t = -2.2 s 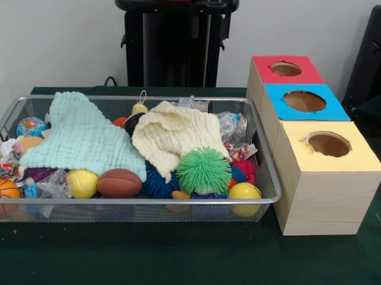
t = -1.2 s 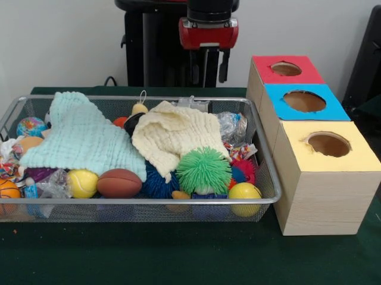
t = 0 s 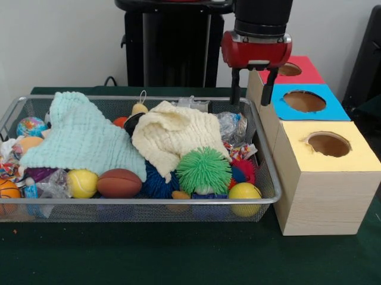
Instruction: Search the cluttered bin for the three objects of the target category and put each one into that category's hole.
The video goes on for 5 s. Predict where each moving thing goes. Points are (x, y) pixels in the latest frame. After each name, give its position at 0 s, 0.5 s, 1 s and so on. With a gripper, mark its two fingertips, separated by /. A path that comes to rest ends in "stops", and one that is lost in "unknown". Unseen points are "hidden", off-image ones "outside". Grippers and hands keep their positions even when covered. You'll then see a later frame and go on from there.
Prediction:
gripper: (260, 105)/(238, 105) (235, 106)/(212, 106) (216, 120)/(194, 119) (227, 124)/(207, 124) (231, 124)/(211, 124) (233, 134)/(214, 134) (232, 136)/(214, 136) (230, 129)/(211, 129) (224, 130)/(205, 131) (228, 143)/(209, 143) (236, 140)/(217, 141)

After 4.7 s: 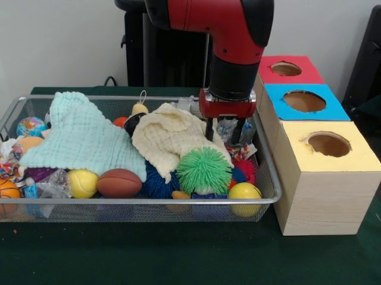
crushed clear plastic bottle: (233, 132) (235, 128) (238, 121) (237, 116) (234, 120) (231, 123) (231, 125) (238, 128) stops
cream cloth: (178, 140) (180, 139) (182, 138) (191, 133) (187, 138) (185, 140) (184, 140) (185, 141) stops
gripper: (230, 144)/(211, 144) (238, 138)/(219, 139) (241, 129)/(222, 129) (244, 109)/(226, 105) (241, 104)/(223, 99) (218, 111)/(200, 105) (207, 115)/(189, 109) (216, 118)/(198, 112) (225, 121)/(206, 116) (227, 120)/(208, 115) (237, 123)/(218, 120)

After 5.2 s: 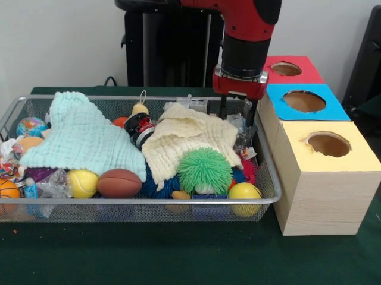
gripper: (242, 125)/(222, 121) (243, 129)/(224, 126) (243, 131)/(224, 128) (242, 131)/(223, 128) (242, 128)/(223, 125) (243, 124)/(224, 121) (244, 120)/(225, 116) (244, 119)/(225, 116) (240, 127)/(221, 124) (235, 132)/(226, 131) (231, 131)/(231, 131)

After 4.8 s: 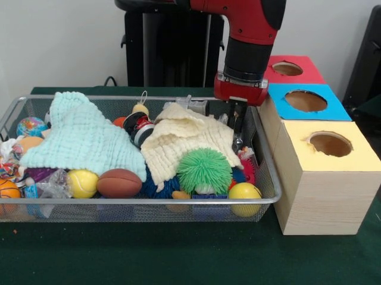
gripper: (231, 131)/(231, 131) (231, 131)/(231, 131) (234, 131)/(227, 130) (240, 132)/(221, 129) (239, 133)/(220, 130) (236, 140)/(217, 136) (234, 140)/(217, 136) (228, 139)/(220, 137) (228, 139)/(220, 137) (229, 114)/(229, 114) (239, 79)/(239, 79)

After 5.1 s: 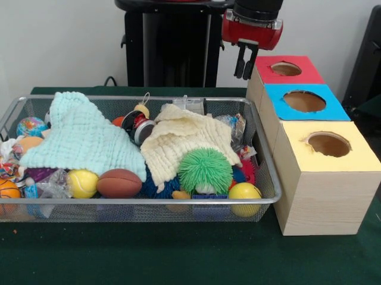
gripper: (239, 78)/(239, 78) (235, 97)/(235, 97) (230, 116)/(230, 116) (232, 120)/(227, 119) (240, 121)/(221, 118) (239, 120)/(221, 117) (237, 124)/(218, 121) (234, 137)/(216, 133) (231, 144)/(213, 140) (223, 141)/(220, 140) (221, 140)/(221, 140)

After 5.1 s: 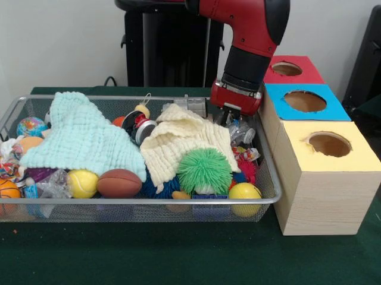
gripper: (221, 138)/(221, 138) (232, 104)/(232, 104) (249, 82)/(249, 82) (231, 106)/(231, 106) (228, 116)/(218, 113) (232, 118)/(214, 112) (238, 121)/(219, 115) (246, 123)/(226, 118) (249, 127)/(229, 124) (244, 132)/(225, 129) (242, 139)/(223, 136)

